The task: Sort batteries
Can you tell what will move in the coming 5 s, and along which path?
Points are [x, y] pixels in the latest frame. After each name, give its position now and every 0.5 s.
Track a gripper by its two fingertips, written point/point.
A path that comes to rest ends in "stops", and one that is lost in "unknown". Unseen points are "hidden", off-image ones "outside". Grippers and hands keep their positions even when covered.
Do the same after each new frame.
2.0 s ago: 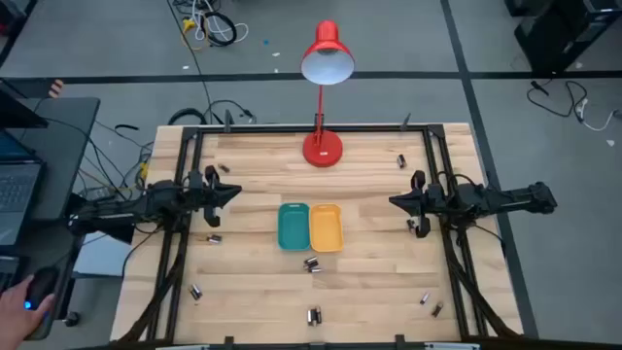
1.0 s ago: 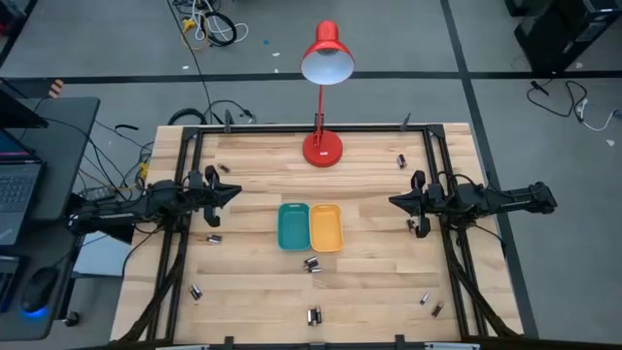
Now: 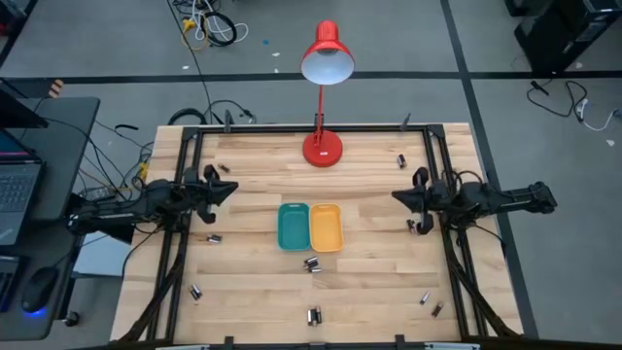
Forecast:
robot's left gripper: [238, 184]/[238, 185] [236, 174]/[236, 176] [233, 163]/[239, 168] [234, 154]/[246, 162] [216, 154]/[229, 159] [217, 160]/[230, 167] [215, 161]/[230, 168] [215, 162]/[229, 171] [217, 164]/[231, 172] [218, 165]/[233, 171] [226, 167]/[237, 170]
robot's right gripper: [392, 194]/[392, 194] [398, 171]/[398, 171] [393, 172]/[395, 169] [387, 179]/[392, 172] [383, 183]/[391, 175] [380, 189]/[390, 177] [378, 192]/[389, 179] [376, 195]/[386, 183] [375, 202]/[382, 190] stops

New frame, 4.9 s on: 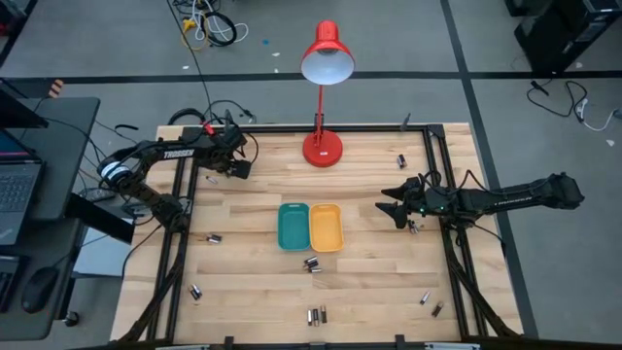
robot's left gripper: [223, 168]/[235, 171] [228, 167]/[239, 171] [236, 174]/[242, 176] [239, 174]/[241, 175] [273, 199]/[274, 201] [287, 213]/[288, 215] [291, 210]/[292, 216] [264, 208]/[266, 218] [227, 220]/[233, 227] [218, 224]/[224, 236] [214, 228]/[220, 241]
robot's right gripper: [375, 204]/[381, 192] [375, 205]/[381, 193] [376, 206]/[382, 195] [377, 204]/[382, 194] [378, 195]/[385, 188] [376, 189]/[381, 182] [375, 187]/[381, 180] [374, 187]/[380, 179] [372, 192]/[378, 185] [368, 203]/[373, 195] [366, 206]/[371, 198]

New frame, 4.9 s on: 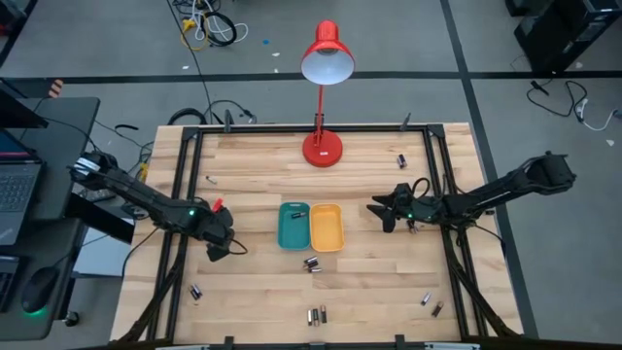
robot's left gripper: [215, 228]/[221, 241] [215, 227]/[220, 239] [223, 230]/[225, 235] [227, 233]/[228, 236] [220, 235]/[222, 241] [217, 237]/[218, 244] [215, 232]/[219, 242] [216, 225]/[218, 235] [206, 229]/[209, 239] [210, 222]/[213, 232] [213, 205]/[218, 214]

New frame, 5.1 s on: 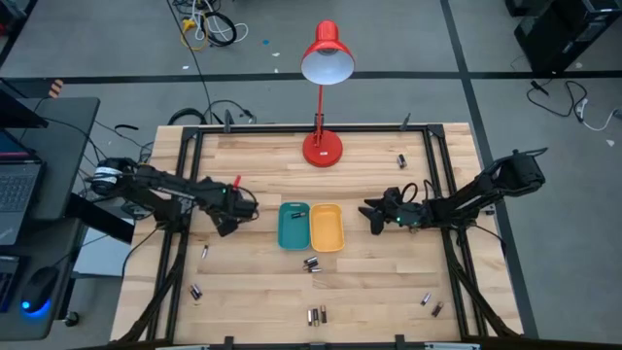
robot's left gripper: [213, 202]/[218, 212] [214, 201]/[219, 213] [220, 207]/[222, 211] [229, 206]/[231, 209] [288, 208]/[289, 211] [291, 216]/[293, 222] [272, 215]/[276, 227] [238, 261]/[244, 271] [206, 289]/[214, 298] [186, 297]/[198, 301] [190, 293]/[199, 301]
robot's right gripper: [358, 208]/[364, 201] [358, 212]/[363, 204] [359, 213]/[364, 206] [360, 213]/[364, 207] [360, 212]/[364, 206] [359, 213]/[363, 207] [357, 220]/[359, 214] [358, 227]/[359, 220] stops

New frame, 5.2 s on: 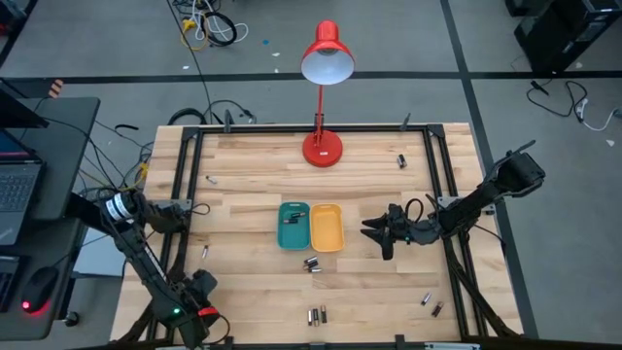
silver battery: hidden hidden hidden hidden hidden [240, 275] hidden hidden [241, 244] [239, 242] [238, 240]
robot's left gripper: [191, 293]/[198, 301] [185, 289]/[198, 304] [189, 289]/[199, 305] [195, 295]/[203, 306] [200, 289]/[210, 297] [230, 285]/[240, 292] [249, 274]/[260, 280] [231, 260]/[243, 267] [257, 282]/[259, 297] [246, 287]/[243, 301] [248, 289]/[246, 300]

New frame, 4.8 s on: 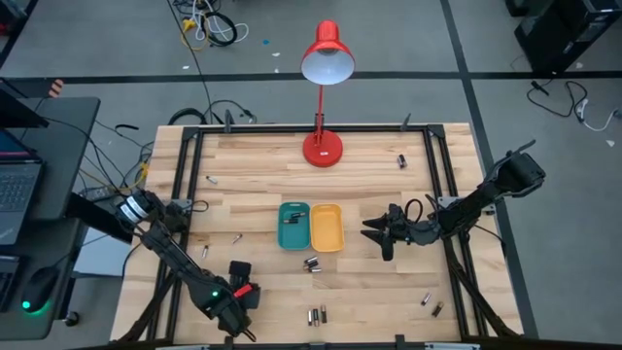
robot's left gripper: [248, 288]/[246, 302] [247, 293]/[247, 296] [261, 272]/[261, 275] [276, 250]/[276, 253] [288, 226]/[287, 230] [296, 214]/[296, 219] [294, 218]/[293, 222] [295, 219]/[294, 224] [290, 214]/[289, 223] [293, 210]/[292, 220] [295, 206]/[296, 217]
robot's right gripper: [360, 232]/[362, 224] [360, 231]/[362, 224] [360, 231]/[362, 224] [360, 231]/[362, 224] [361, 231]/[362, 223] [361, 227]/[363, 220] [362, 223]/[365, 216] [359, 212]/[363, 206] [355, 215]/[358, 208] [353, 224]/[355, 217] [354, 229]/[357, 222]

